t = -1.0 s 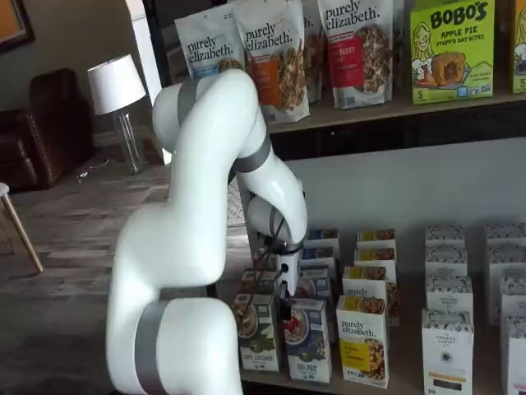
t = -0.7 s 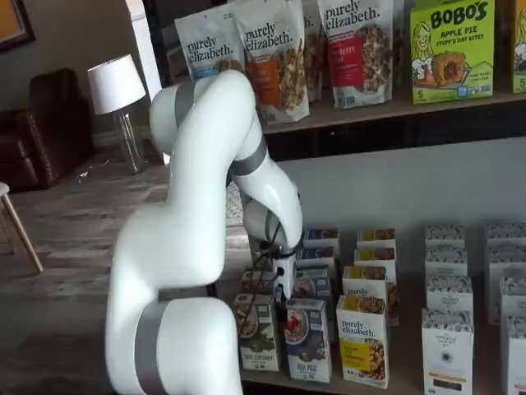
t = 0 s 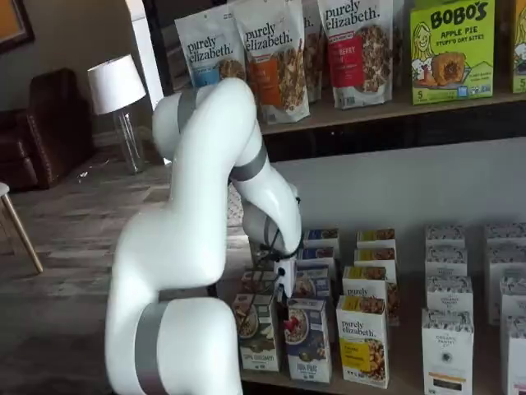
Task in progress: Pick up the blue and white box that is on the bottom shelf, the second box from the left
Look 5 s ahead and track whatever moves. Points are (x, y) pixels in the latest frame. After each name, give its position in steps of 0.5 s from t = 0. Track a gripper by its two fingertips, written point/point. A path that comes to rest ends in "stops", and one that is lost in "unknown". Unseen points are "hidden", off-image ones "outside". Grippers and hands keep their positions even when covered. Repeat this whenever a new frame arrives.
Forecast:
blue and white cereal box: (307, 340) (307, 340) (307, 340) (307, 340) (307, 340) (307, 341) (307, 341) (306, 342) (304, 343) (301, 346) (294, 355)
gripper: (284, 316)/(289, 289) (292, 316)/(297, 290) (297, 317)/(302, 291) (300, 320)/(305, 296) (300, 322)/(305, 299) (300, 322)/(304, 303) (299, 322)/(303, 304) (299, 319)/(302, 307) (298, 320)/(301, 307) (293, 324)/(296, 311) (286, 332)/(289, 319)

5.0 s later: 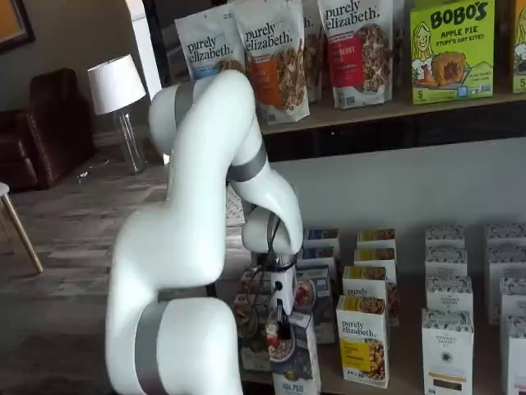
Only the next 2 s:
blue and white cereal box: (294, 355) (287, 365) (281, 364) (272, 351) (265, 341)
gripper: (286, 332)/(289, 319) (280, 342)/(283, 328) (273, 340)/(278, 326) (261, 324)/(266, 310) (253, 309)/(258, 294)

